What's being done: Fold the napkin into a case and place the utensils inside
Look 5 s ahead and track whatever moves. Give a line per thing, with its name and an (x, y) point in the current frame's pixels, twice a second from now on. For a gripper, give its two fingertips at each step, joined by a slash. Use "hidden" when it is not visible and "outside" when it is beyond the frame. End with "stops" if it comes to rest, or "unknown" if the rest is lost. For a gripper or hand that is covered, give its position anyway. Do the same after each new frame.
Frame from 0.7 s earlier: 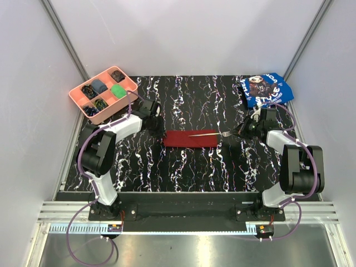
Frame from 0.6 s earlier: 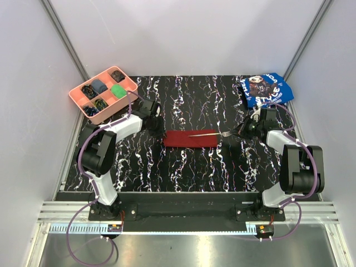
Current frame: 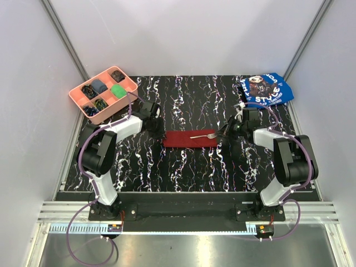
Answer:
silver fork: (198, 137) (193, 136) stops
silver fork: hidden hidden hidden (93, 156) (93, 156) (117, 147) (154, 142) (172, 144) (176, 143) (193, 135) (211, 130)
left gripper: (163, 138)/(165, 136) (162, 139)/(165, 137) (130, 143)/(136, 138) (86, 149)/(95, 141) (89, 153)/(95, 149) (115, 147)/(119, 145) (152, 143)/(155, 143) (169, 146)/(172, 147) (172, 145)/(175, 147) (166, 137)/(169, 137) (161, 135)/(164, 133)
right gripper: (216, 133)/(217, 136) (209, 132)/(212, 135) (208, 126)/(213, 129) (212, 120)/(218, 123) (213, 123)/(221, 127) (208, 123)/(217, 127) (199, 123)/(208, 127) (195, 123)/(202, 127) (198, 124)/(203, 128) (212, 126)/(215, 129) (227, 127)/(229, 130)

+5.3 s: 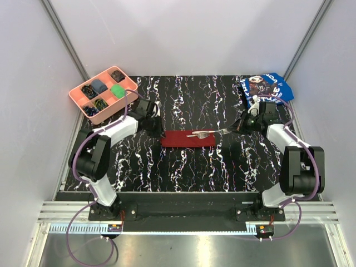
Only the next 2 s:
silver fork: (212, 132) (205, 136) (196, 140) (193, 140) (192, 141)
right gripper: (228, 129)/(230, 132) (220, 132)/(222, 135) (210, 135)/(213, 138) (206, 132)/(211, 135) (206, 126)/(213, 130)

